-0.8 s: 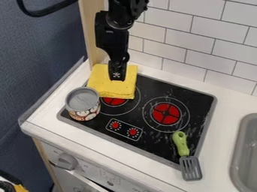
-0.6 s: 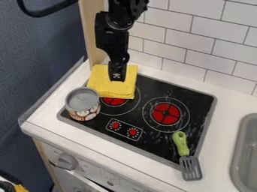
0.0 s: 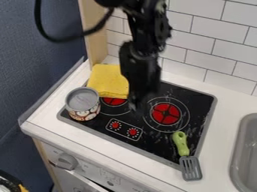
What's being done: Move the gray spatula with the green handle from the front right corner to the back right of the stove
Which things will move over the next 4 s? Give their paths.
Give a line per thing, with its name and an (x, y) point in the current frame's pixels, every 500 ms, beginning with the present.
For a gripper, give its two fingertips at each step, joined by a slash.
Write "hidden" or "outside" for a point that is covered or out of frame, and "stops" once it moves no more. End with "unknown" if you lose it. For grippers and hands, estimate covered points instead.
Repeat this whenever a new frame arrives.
gray spatula with green handle: (187, 156) (187, 156) (187, 156) (188, 155) (188, 145) (189, 108) (189, 87) (185, 90) (184, 93)
black robot gripper: (139, 112)/(151, 98) (167, 148)/(186, 134) (173, 159)/(193, 145) (178, 160)/(192, 150) (179, 148)/(188, 140) (181, 110)/(188, 103) (182, 89)/(187, 83) (180, 93)/(185, 87) (179, 96)/(183, 89)

